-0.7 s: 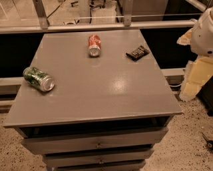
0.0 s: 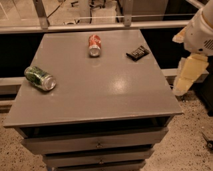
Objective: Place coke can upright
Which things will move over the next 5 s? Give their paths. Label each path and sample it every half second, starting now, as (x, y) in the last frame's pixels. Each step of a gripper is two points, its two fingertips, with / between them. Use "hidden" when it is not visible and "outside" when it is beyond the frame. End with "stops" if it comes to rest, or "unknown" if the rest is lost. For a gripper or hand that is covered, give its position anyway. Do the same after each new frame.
robot gripper with yellow fingers: (177, 94)/(173, 40) (152, 74)/(156, 32) (131, 59)/(141, 28) (115, 47)/(129, 24) (101, 42)/(125, 26) (89, 39)/(120, 30) (80, 42)/(113, 33) (73, 46)/(107, 37) (71, 48)/(104, 37) (77, 52)/(104, 40) (82, 52)/(99, 41)

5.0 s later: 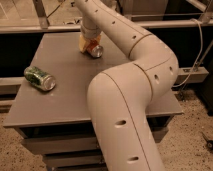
red coke can: (93, 47) (94, 47) (95, 41) (96, 33) (99, 34) (103, 39) (111, 46) (116, 54) (115, 60) (115, 66) (116, 71)
robot gripper with yellow fingers: (82, 52)/(99, 41) (84, 51)/(99, 41) (84, 44)/(96, 34) (82, 35)/(91, 24) (84, 34)/(93, 22) (88, 37)/(98, 24) (97, 45)/(105, 30) (103, 54)/(111, 38) (104, 61)/(111, 45) (105, 67)/(111, 51) (106, 73)/(112, 56)

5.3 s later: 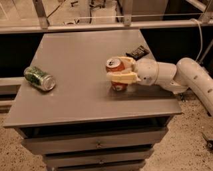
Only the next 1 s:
robot gripper with yellow fingers: (107, 76)/(113, 59) (113, 84)/(118, 61) (128, 95)/(127, 56)

